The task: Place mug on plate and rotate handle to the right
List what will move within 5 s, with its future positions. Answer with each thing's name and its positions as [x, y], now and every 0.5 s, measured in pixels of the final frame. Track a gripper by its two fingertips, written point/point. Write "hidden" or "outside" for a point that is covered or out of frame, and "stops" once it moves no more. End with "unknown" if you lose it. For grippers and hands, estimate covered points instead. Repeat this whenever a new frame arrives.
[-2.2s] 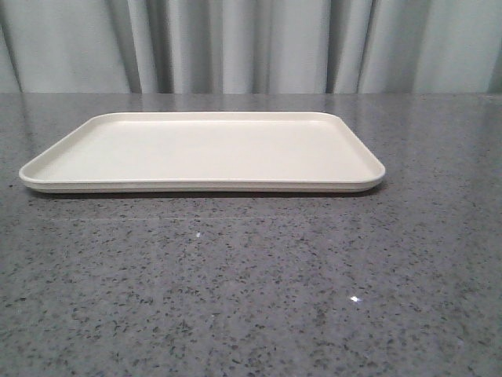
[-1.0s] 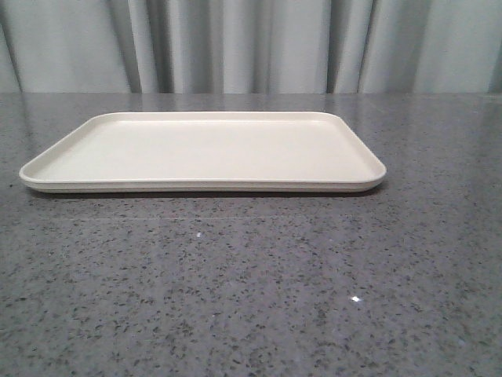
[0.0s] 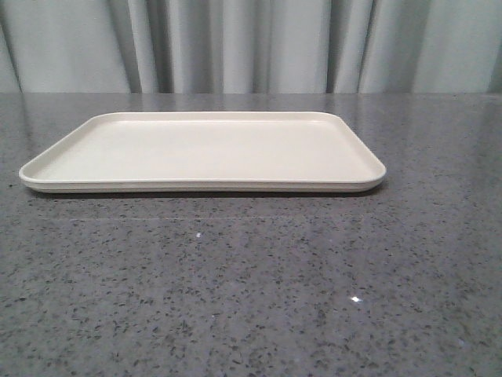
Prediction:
white smiley mug with black handle: hidden hidden hidden hidden hidden hidden [141, 9] [177, 69] [202, 91] [206, 102] [206, 102]
left gripper: outside outside outside outside outside outside outside [150, 26]/[141, 23] [176, 52]/[165, 50] [179, 64]/[168, 61] [179, 64]/[168, 61]

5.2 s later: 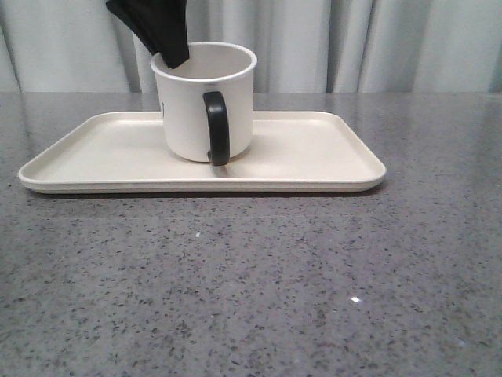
left gripper: [180, 64]/[169, 61] [186, 41]/[165, 41] [187, 5]/[166, 4] outside outside outside outside outside outside outside outside
right gripper: outside outside outside outside outside outside outside outside outside [235, 17]/[277, 32] [226, 35]/[268, 51]

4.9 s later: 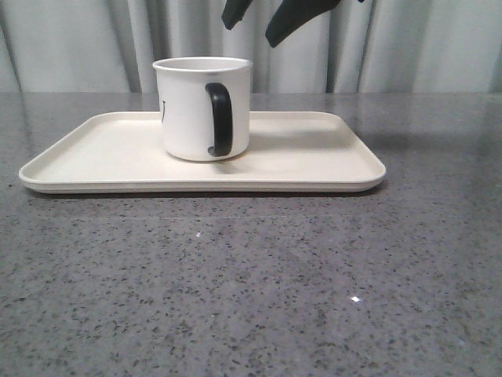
white smiley mug with black handle: [204, 108] [201, 108] [201, 107] [207, 85] [227, 14] [236, 18] [222, 53] [227, 83] [227, 94] [226, 101] [224, 106]
right gripper: [228, 27]/[271, 45] [217, 65]/[255, 78] [221, 77]/[253, 87] [240, 86]/[249, 91] outside outside [240, 24]/[248, 23] [234, 59]/[244, 57] [233, 71]/[242, 69] [230, 79]/[240, 76] [228, 85]/[238, 82]

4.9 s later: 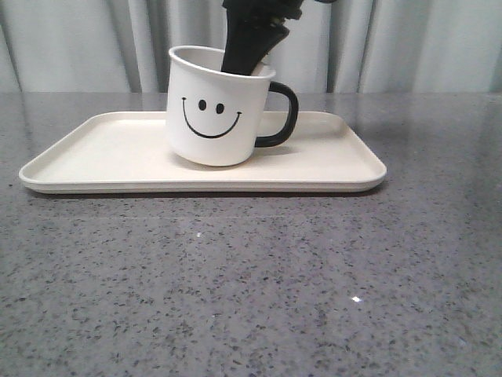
right gripper: [228, 85]/[238, 82] [227, 85]/[237, 82] [226, 85]/[235, 81] [224, 80]/[232, 73] [220, 59]/[227, 53] outside outside outside outside outside outside

